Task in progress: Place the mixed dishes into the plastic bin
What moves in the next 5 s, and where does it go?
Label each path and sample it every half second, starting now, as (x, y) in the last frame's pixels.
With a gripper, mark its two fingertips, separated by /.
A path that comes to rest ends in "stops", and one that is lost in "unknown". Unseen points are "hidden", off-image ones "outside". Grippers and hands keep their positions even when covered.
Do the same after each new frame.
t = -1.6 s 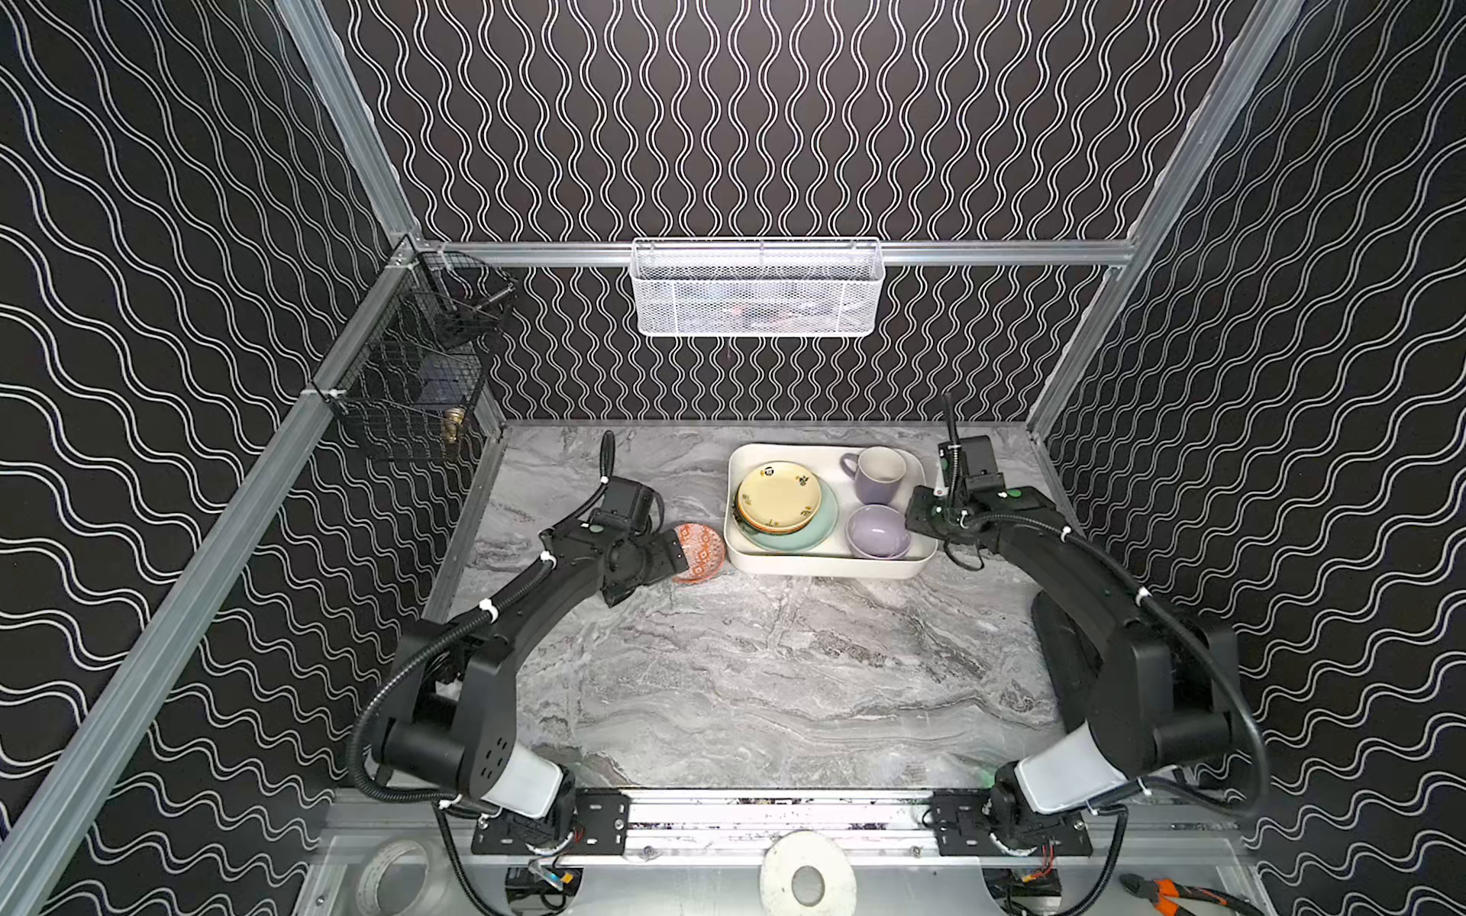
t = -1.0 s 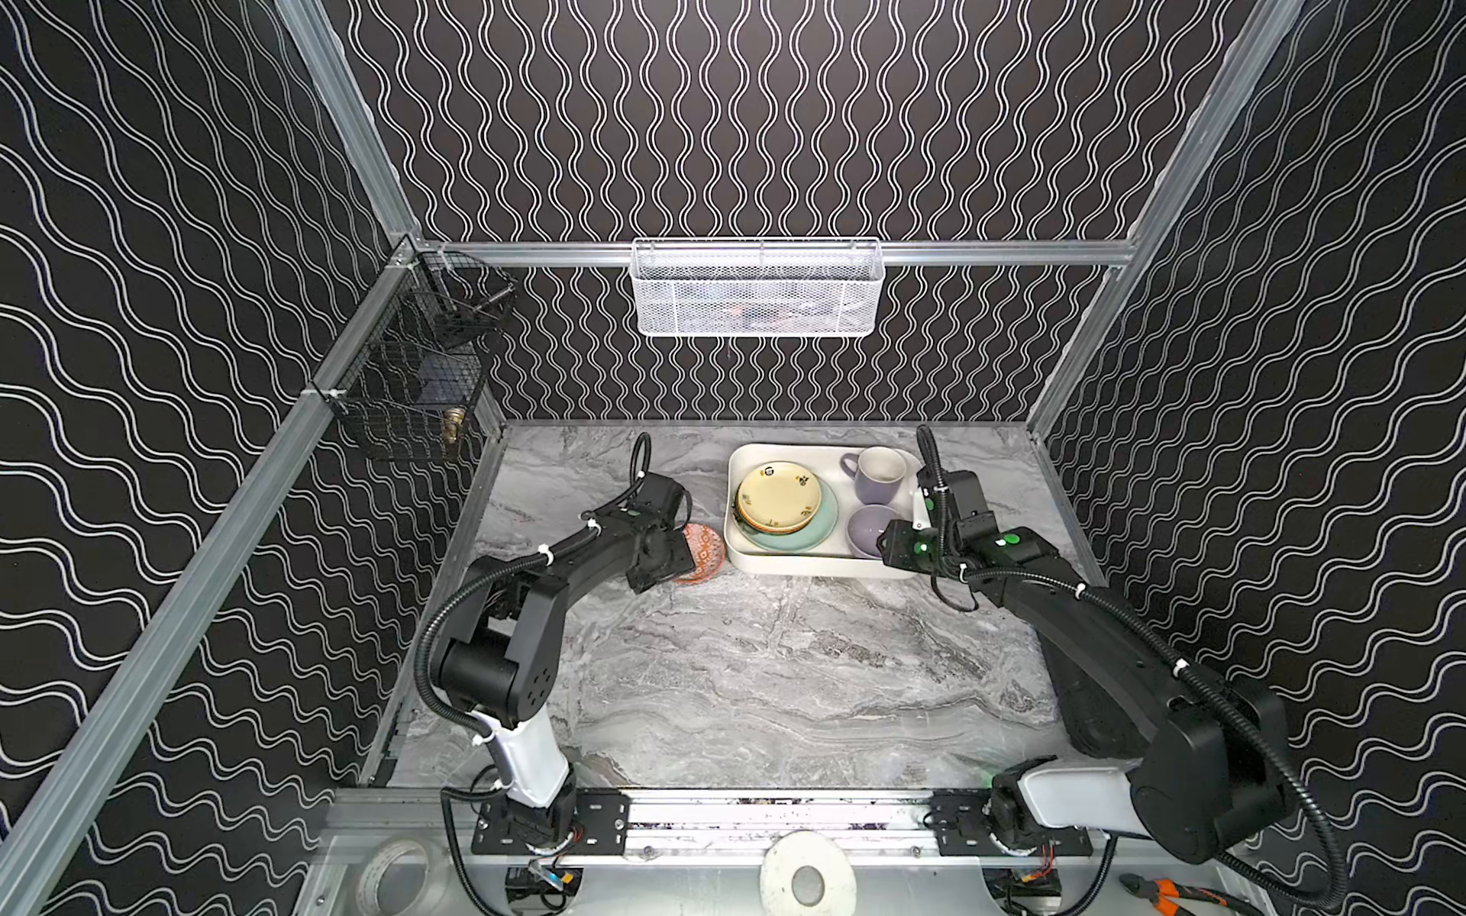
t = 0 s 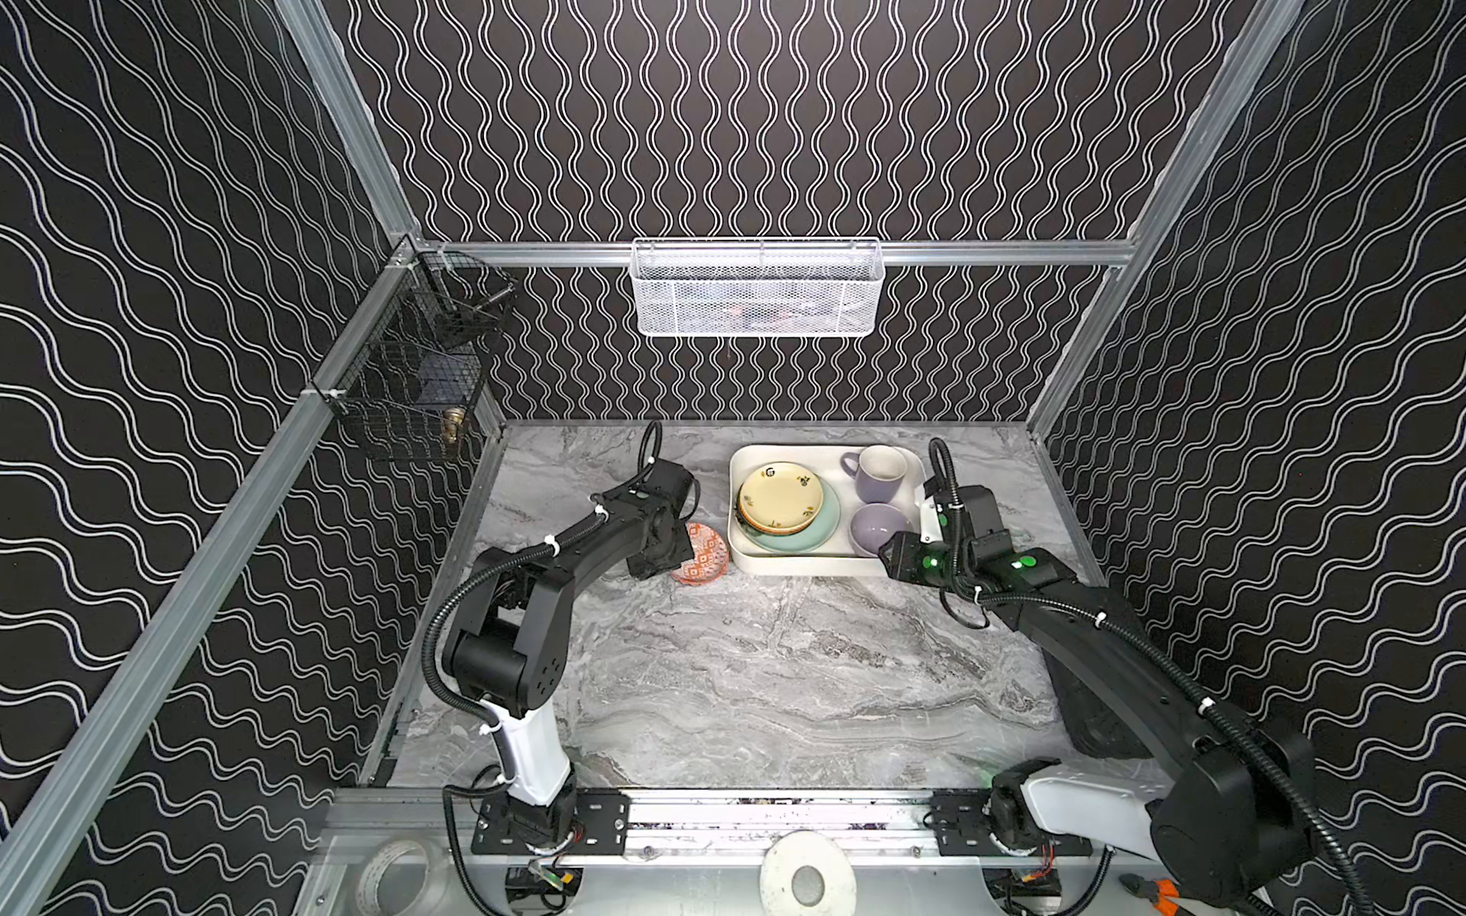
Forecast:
orange patterned bowl: (699, 552) (745, 537) (792, 521) (859, 523) (881, 525) stops
robot's left gripper: (664, 562)/(668, 560) (665, 532)/(668, 531) (733, 514)/(737, 513) (835, 521)/(840, 520) (854, 526)/(860, 525) (859, 523)/(867, 522) (852, 522)/(873, 519) (852, 519)/(875, 515) (845, 525)/(871, 522) (812, 511)/(867, 507) (640, 567)/(696, 558)
robot's right gripper: (880, 552)/(903, 555) (881, 556)/(911, 559) (888, 566)/(942, 576) (913, 565)/(969, 580) stops

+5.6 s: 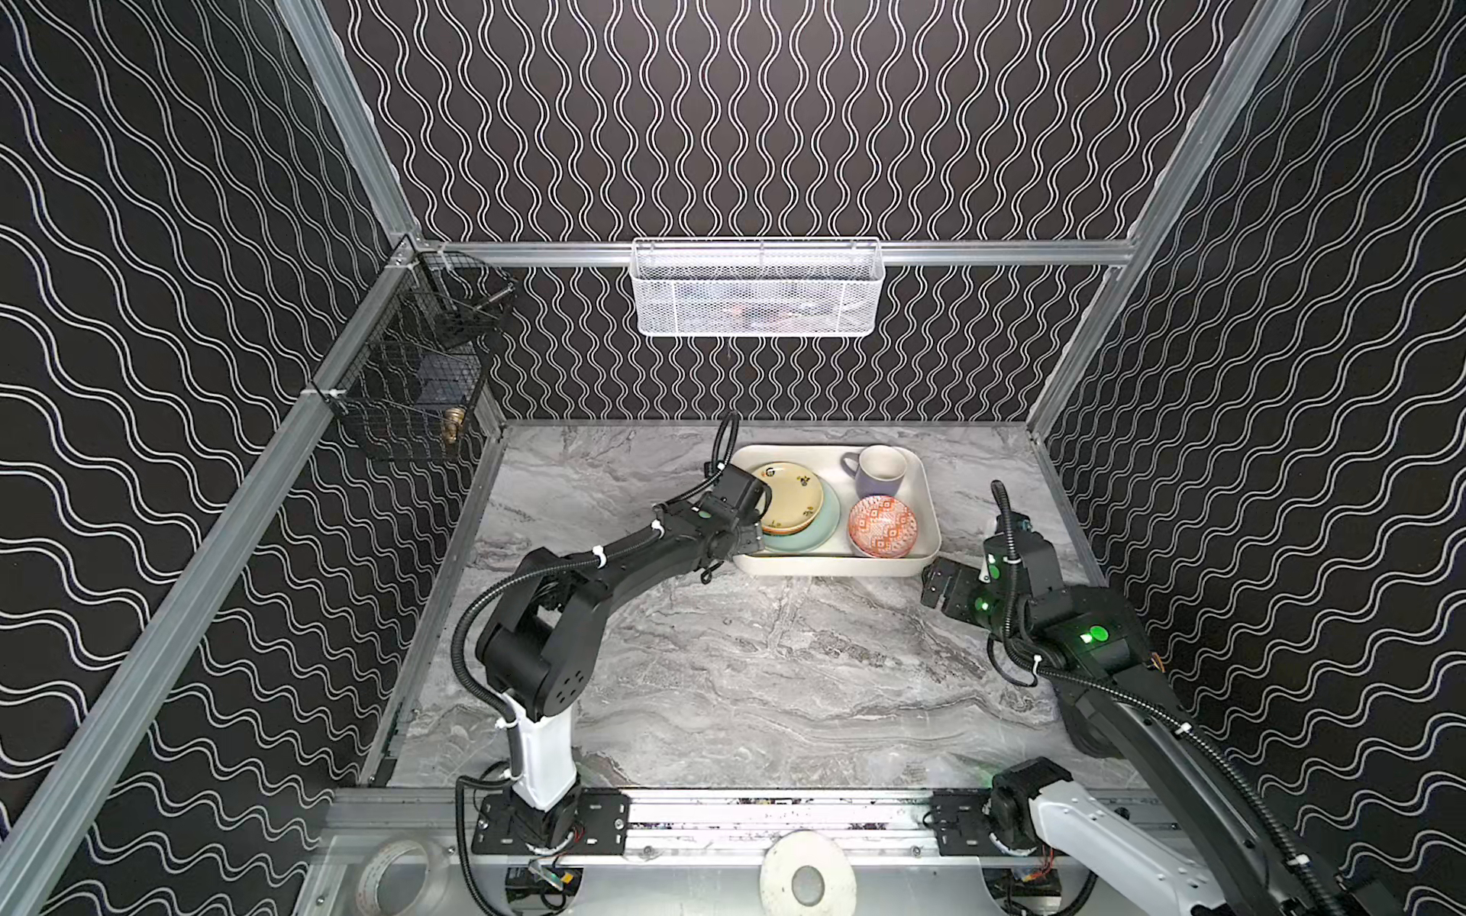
orange patterned bowl: (882, 527) (880, 527) (858, 543) (834, 567) (825, 577) stops
cream plastic bin: (834, 508) (832, 510) (809, 525) (783, 549) (772, 559) stops
yellow patterned plate: (781, 495) (781, 495) (758, 512) (730, 537) (717, 547) stops
mint green plate: (788, 511) (788, 511) (766, 528) (739, 555) (728, 566) stops
purple mug: (877, 474) (875, 474) (853, 486) (828, 505) (818, 513) stops
purple bowl: (882, 529) (880, 531) (858, 547) (832, 570) (822, 579) stops
robot's left gripper: (710, 534)/(749, 528) (723, 535)/(732, 533) (705, 552)/(707, 551) (667, 593)/(670, 592) (619, 575)/(677, 564) (592, 553)/(651, 549) (557, 558)/(613, 546) (566, 552)/(622, 546) (567, 565)/(624, 561) (580, 548)/(635, 550) (580, 549)/(635, 550)
robot's right gripper: (926, 573)/(985, 588) (923, 575)/(983, 589) (919, 577)/(978, 591) (912, 579)/(970, 592) (907, 576)/(964, 589) (909, 545)/(967, 557) (934, 545)/(994, 554) (953, 544)/(1012, 555) stops

